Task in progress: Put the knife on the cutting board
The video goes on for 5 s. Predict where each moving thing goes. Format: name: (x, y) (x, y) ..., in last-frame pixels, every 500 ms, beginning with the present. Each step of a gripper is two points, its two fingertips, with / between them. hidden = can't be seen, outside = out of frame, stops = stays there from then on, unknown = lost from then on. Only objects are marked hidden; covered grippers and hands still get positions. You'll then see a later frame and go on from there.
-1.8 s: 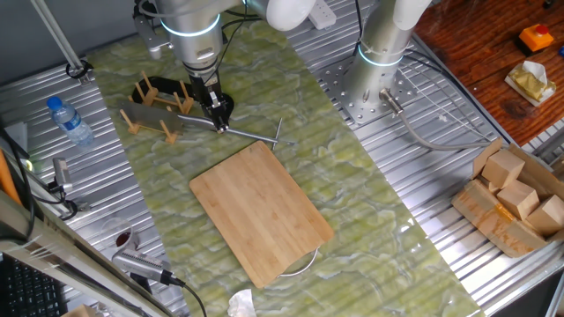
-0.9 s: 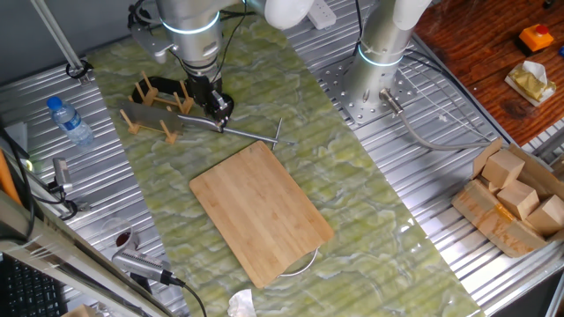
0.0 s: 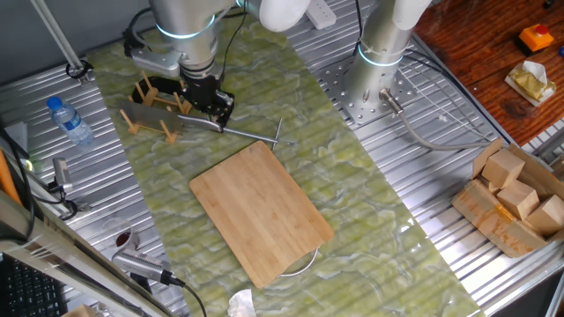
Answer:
gripper: (217, 117)/(217, 117) (220, 114)/(209, 116) (213, 107)/(199, 112) (204, 102)/(191, 109) (190, 106)/(178, 114) stops

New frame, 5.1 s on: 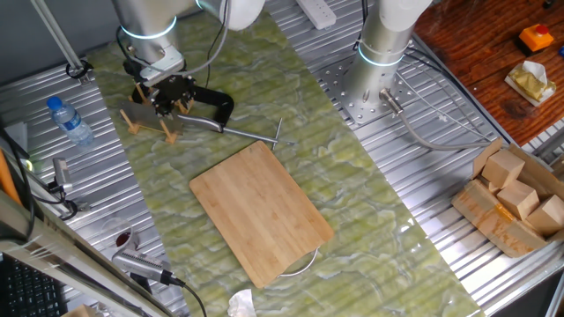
gripper: (187, 107)/(175, 115) (171, 99)/(160, 108) (158, 101)/(147, 111) (158, 105)/(148, 115) (158, 108)/(148, 117) (160, 112)/(153, 118) (156, 116)/(155, 117) (154, 114)/(154, 114) (153, 115)/(153, 115) (154, 114)/(154, 114) (154, 109)/(154, 109)

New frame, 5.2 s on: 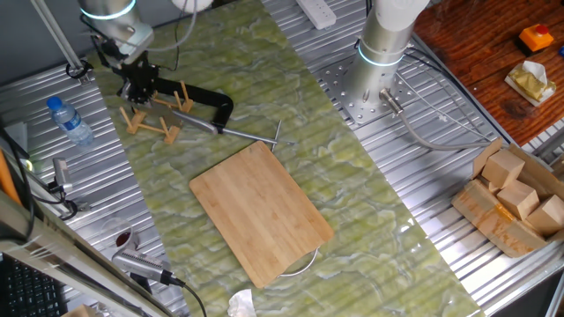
steel cleaver knife: (164, 110) (164, 108) (165, 109) (167, 118) (176, 138) (184, 158) (191, 169) (197, 175) (210, 182) (229, 192) (236, 198)
gripper: (154, 106)/(154, 106) (157, 101)/(157, 101) (161, 102)/(161, 103) (168, 111)/(168, 111) (178, 123)/(178, 123) (194, 140)/(193, 140) (201, 149)/(201, 149) (201, 149)/(201, 149) (225, 159)/(224, 159) (242, 174)/(242, 174) (251, 183)/(251, 183)

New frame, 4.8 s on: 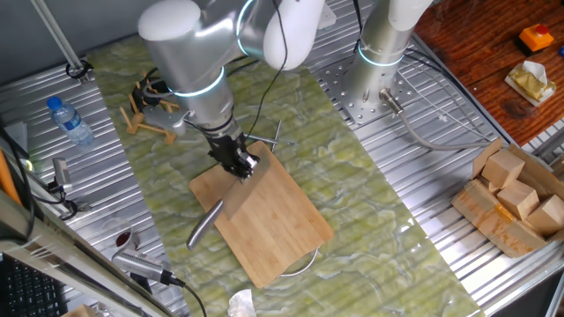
steel cleaver knife: (235, 195) (238, 202) (239, 203) (240, 204) (241, 205) (242, 206) (243, 206) (244, 205) (246, 207) (256, 212) (263, 216)
gripper: (250, 181)/(250, 181) (251, 189)/(251, 189) (251, 192)/(251, 192) (253, 190)/(253, 190) (253, 190)/(252, 190) (253, 190)/(253, 189) (253, 190)/(253, 190) (253, 190)/(253, 190) (258, 193)/(258, 192) (271, 201)/(271, 201) (278, 206)/(278, 205)

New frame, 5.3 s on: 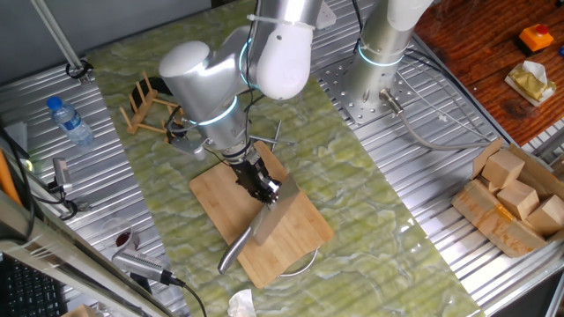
gripper: (278, 205)/(278, 205) (276, 204)/(275, 203) (275, 204)/(275, 204) (275, 204)/(275, 204) (274, 204)/(274, 204) (275, 204)/(272, 204) (277, 204)/(271, 202) (276, 202)/(270, 201) (273, 198)/(266, 197) (262, 184)/(260, 184) (256, 178)/(256, 178)

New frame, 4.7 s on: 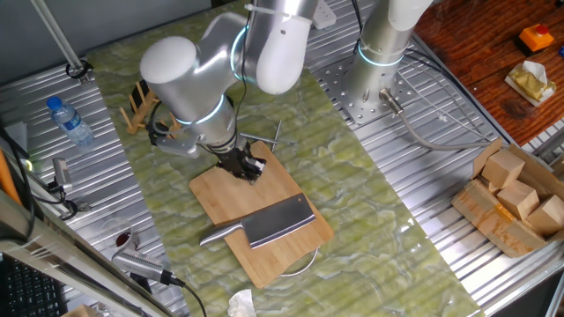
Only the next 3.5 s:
gripper: (257, 179)/(257, 179) (251, 170)/(251, 170) (253, 157)/(253, 157) (261, 151)/(261, 151) stops

